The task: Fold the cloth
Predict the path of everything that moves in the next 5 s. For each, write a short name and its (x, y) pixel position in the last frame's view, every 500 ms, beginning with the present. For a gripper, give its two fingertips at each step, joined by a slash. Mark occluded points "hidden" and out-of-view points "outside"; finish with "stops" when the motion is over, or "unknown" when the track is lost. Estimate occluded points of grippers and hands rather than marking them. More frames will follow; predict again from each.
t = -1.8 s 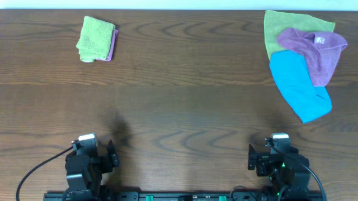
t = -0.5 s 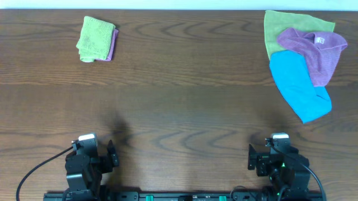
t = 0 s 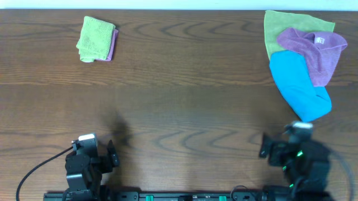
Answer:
purple cloth: (317, 51) (317, 51) (317, 51) (317, 51) (316, 51) (319, 50) (303, 54) (251, 67) (213, 75) (179, 82) (172, 83)
robot's right gripper: (264, 134)/(296, 137) (329, 73)/outside (328, 48)/(357, 62) (308, 56)/(332, 69) (309, 56)/(327, 66) (316, 63)/(316, 63) (351, 28)/(351, 28) (265, 47)/(265, 47) (204, 75)/(204, 75) (176, 77)/(196, 66) (192, 89)/(218, 80)

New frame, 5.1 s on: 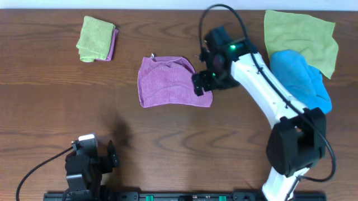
robot's left gripper: (84, 146)/(111, 142) (84, 146)/(111, 142) (84, 146)/(111, 141) (86, 149)/(109, 138) (90, 149)/(112, 138) (101, 141)/(120, 132) (112, 115)/(130, 103) (130, 110)/(143, 96) (140, 107)/(152, 94) (144, 105)/(156, 94) (151, 99)/(152, 99)
robot's right gripper: (196, 92)/(221, 86) (197, 100)/(219, 102) (196, 98)/(214, 101) (197, 97)/(213, 100) (198, 97)/(211, 100) (204, 100)/(204, 100) (205, 102)/(205, 102) stops

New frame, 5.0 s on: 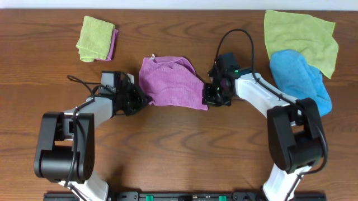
purple cloth: (172, 84) (182, 60) (183, 51) (185, 37) (187, 49) (186, 73) (187, 90) (189, 101) (189, 91) (190, 88) (190, 86)
robot's left gripper: (151, 99)/(152, 99) (150, 47)/(151, 47) (149, 28)/(149, 28) (152, 11)/(152, 11) (156, 45)/(156, 44) (152, 79)/(152, 79) (153, 115)/(154, 115) (154, 125)/(155, 125) (154, 94)/(154, 94) (152, 84)/(152, 84) (151, 80)/(152, 80)
robot's right gripper: (203, 103)/(203, 103) (216, 68)/(216, 68) (221, 43)/(221, 43) (220, 23)/(220, 23) (223, 55)/(223, 55) (218, 89)/(218, 89) (220, 113)/(220, 113) (223, 123)/(223, 123) (223, 95)/(223, 95) (223, 85)/(223, 85) (222, 78)/(222, 78)

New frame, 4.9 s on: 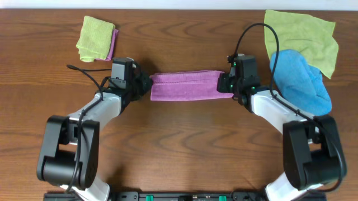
purple cloth: (190, 86) (191, 86) (191, 86) (192, 85) (192, 85) (191, 85) (190, 84) (185, 82) (176, 80) (172, 82) (169, 82)
robot's left gripper: (151, 80)/(152, 80) (148, 81)/(149, 80) (144, 71)/(150, 66) (163, 75)/(164, 75) (161, 83)/(162, 83) (160, 85)/(161, 84) (160, 85)/(161, 85) (161, 83)/(161, 83) (161, 82)/(161, 82) (158, 80)/(158, 80) (141, 70)/(141, 70)
robot's right gripper: (222, 79)/(222, 79) (218, 80)/(232, 81) (216, 75)/(240, 79) (226, 81)/(250, 89) (219, 82)/(240, 93) (218, 79)/(232, 88) (219, 83)/(219, 83) (212, 75)/(212, 75) (187, 67)/(187, 67) (172, 75)/(172, 75) (166, 82)/(166, 82)

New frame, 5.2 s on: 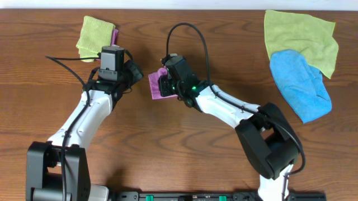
purple cloth: (168, 82) (168, 82) (168, 82) (168, 82) (168, 82) (168, 82) (172, 79) (151, 58) (112, 19) (96, 10) (97, 19)
robot's left gripper: (137, 70)/(138, 70) (135, 70)/(135, 69) (115, 77)/(129, 65) (125, 90)/(141, 74) (143, 99)/(158, 84) (151, 99)/(165, 84) (163, 91)/(166, 87) (153, 65)/(154, 65) (108, 15)/(108, 15) (94, 3)/(95, 3) (96, 13)/(97, 12)
robot's right gripper: (157, 83)/(164, 81) (147, 84)/(160, 80) (161, 68)/(186, 65) (216, 71)/(246, 72) (244, 123)/(272, 123) (244, 128)/(272, 127) stops

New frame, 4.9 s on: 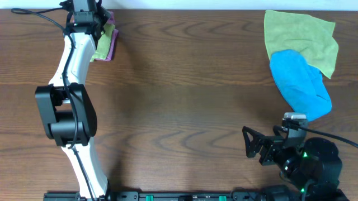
purple cloth: (97, 18) (97, 21) (97, 24) (97, 27) (97, 30) (97, 32) (98, 34) (98, 36) (98, 36) (97, 34) (96, 34)
robot's left gripper: (97, 12)/(97, 12) (94, 21)/(95, 21) (89, 29)/(97, 20) (91, 42)/(99, 34) (88, 47)/(101, 35) (86, 37)/(92, 31) (92, 27)/(92, 27) (95, 31)/(96, 30) (74, 32)/(97, 16) (81, 54)/(106, 39) (79, 92)/(108, 79)

